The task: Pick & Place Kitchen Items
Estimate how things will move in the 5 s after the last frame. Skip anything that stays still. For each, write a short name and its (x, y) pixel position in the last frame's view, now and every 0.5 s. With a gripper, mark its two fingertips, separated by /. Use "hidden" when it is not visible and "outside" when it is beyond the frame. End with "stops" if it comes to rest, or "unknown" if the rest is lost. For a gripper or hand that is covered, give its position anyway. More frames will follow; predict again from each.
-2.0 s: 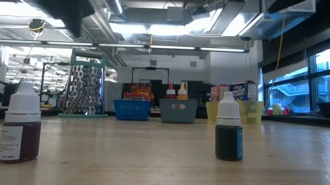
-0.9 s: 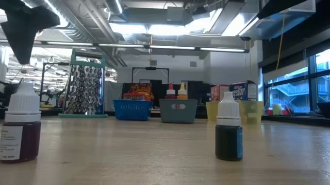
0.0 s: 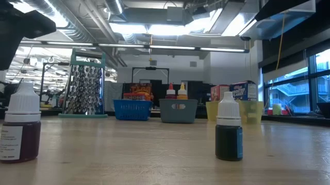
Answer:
dark dropper bottle with white cap: hidden hidden hidden hidden hidden hidden hidden (81, 47) (117, 57) (154, 68) (160, 77)
robot's left gripper: (7, 77)/outside (3, 87)/outside outside outside outside outside outside (64, 65)/(58, 64) (132, 52)/(130, 51) (158, 69)/(156, 68) (165, 82)/(164, 81)
robot's right gripper: (256, 20)/(256, 19) (256, 20)/(256, 19) (256, 19)/(256, 19) (256, 19)/(256, 19) (257, 20)/(257, 20) (257, 20)/(257, 20) (257, 20)/(257, 20) (260, 20)/(260, 21) (275, 4)/(271, 8) (275, 0)/(271, 5) outside

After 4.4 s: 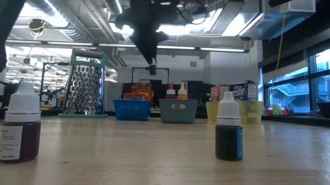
dark dropper bottle with white cap: (153, 67) (159, 75) (166, 83) (172, 91) (172, 91) (172, 92) hidden hidden hidden hidden hidden
robot's left gripper: (153, 69)/(151, 69) (164, 78)/(163, 77) (171, 91)/(170, 90) (171, 93)/(172, 93) (170, 93)/(172, 93) (171, 93)/(174, 92) (167, 102)/(170, 102) (167, 105)/(170, 104) (166, 106)/(169, 106) (168, 110)/(171, 110) (167, 110)/(173, 110)
robot's right gripper: (275, 0)/(271, 5) outside outside outside outside outside outside outside outside stops

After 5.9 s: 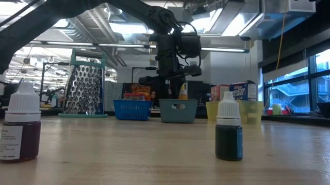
robot's left gripper: (169, 110)/(174, 109) (171, 106)/(176, 105) (173, 85)/(179, 83) (154, 15)/(157, 8) outside outside outside outside outside (72, 6)/outside (53, 51)/outside
robot's right gripper: outside outside outside/(301, 1) outside/(302, 0) outside outside outside/(293, 0) (307, 5)/(291, 6) (310, 4)/(293, 5) (324, 0)/(302, 3) outside

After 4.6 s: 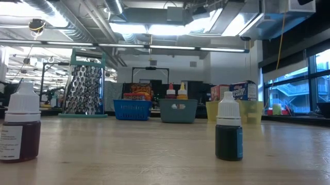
robot's left gripper: (60, 16)/outside (53, 53)/outside (62, 55)/outside (62, 54)/outside (65, 38)/outside outside outside outside (73, 52)/(34, 25) (60, 96)/(3, 86) (60, 114)/(6, 113)
robot's right gripper: outside/(302, 2) outside outside outside outside outside outside outside stops

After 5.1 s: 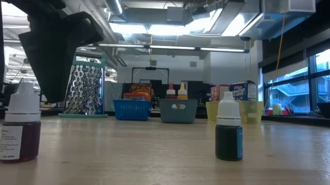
maroon dropper bottle with white cap: (21, 124) (21, 124) (21, 124) (22, 124) (67, 105) (124, 80) (169, 63) (171, 80) (171, 90) (169, 93) (166, 106)
robot's left gripper: (64, 113)/(11, 112) (69, 126)/(19, 130) (56, 128)/(23, 130) (42, 130)/(29, 130) (63, 74)/(56, 71) (143, 47)/(141, 46) (172, 68)/(172, 68) (167, 92)/(166, 92) (171, 91)/(171, 91) (170, 91)/(170, 91) (166, 109)/(166, 109)

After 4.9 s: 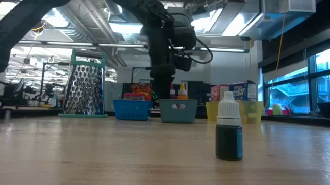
robot's left gripper: (166, 108)/(167, 108) (167, 109)/(167, 109) (169, 110)/(169, 110) (168, 113)/(168, 113) (168, 113)/(168, 113) (168, 110)/(169, 111) (170, 100)/(171, 100) (169, 64)/(170, 63) (158, 29)/(160, 24) (159, 27)/(162, 23) (159, 27)/(163, 20)

